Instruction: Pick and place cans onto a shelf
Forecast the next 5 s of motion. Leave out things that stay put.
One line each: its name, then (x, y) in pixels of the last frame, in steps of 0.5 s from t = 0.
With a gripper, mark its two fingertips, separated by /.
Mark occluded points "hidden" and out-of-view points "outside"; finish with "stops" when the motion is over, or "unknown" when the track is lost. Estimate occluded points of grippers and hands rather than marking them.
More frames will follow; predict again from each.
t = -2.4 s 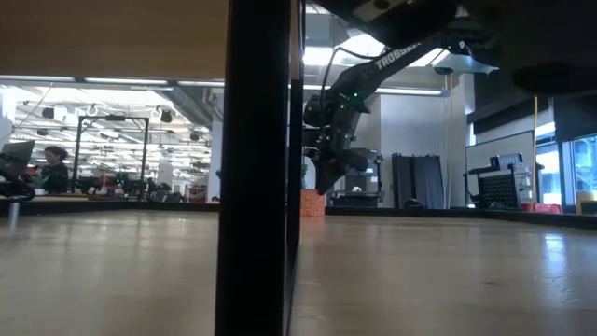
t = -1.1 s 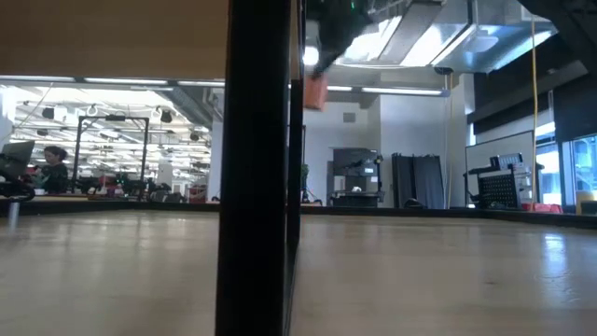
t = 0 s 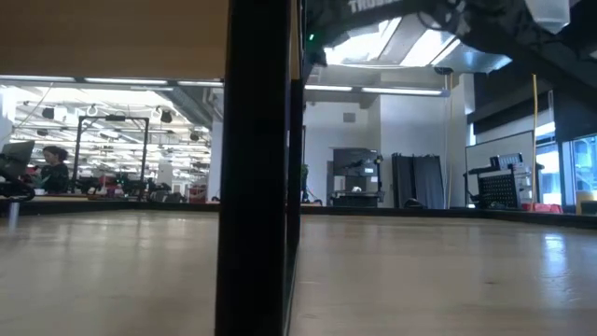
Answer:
left gripper: outside outside outside outside outside (244, 105)/(233, 105) (254, 166)/(237, 166) (250, 189)/(233, 187) (256, 179)/(241, 177) stops
right gripper: (266, 79)/(262, 79) (254, 93)/(250, 93) (271, 51)/(263, 53) outside outside outside outside outside outside outside outside

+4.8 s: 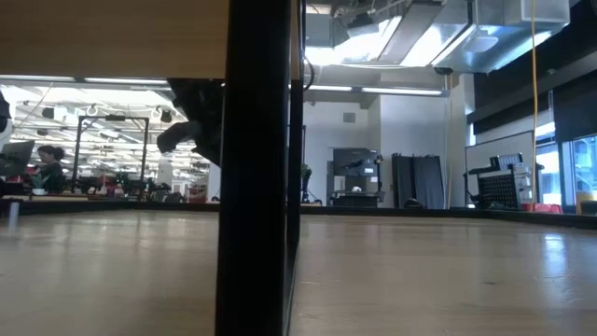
left gripper: (252, 181)/(243, 179) (252, 183)/(243, 181) (253, 176)/(243, 174) (257, 135)/(247, 134) (260, 94)/(251, 94) outside outside outside outside outside outside

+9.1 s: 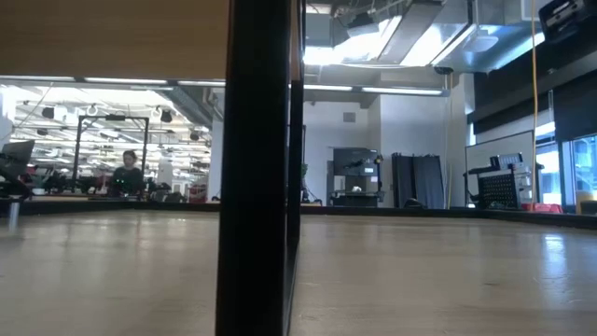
left gripper: outside outside outside (147, 77)/(140, 75) (153, 79)/(145, 76) (160, 81)/(153, 78) (159, 85)/(151, 82) stops
right gripper: outside outside outside (490, 74)/(486, 80) (488, 90)/(485, 95) (491, 79)/(487, 85) (481, 68)/(478, 76) (481, 76)/(478, 81) stops

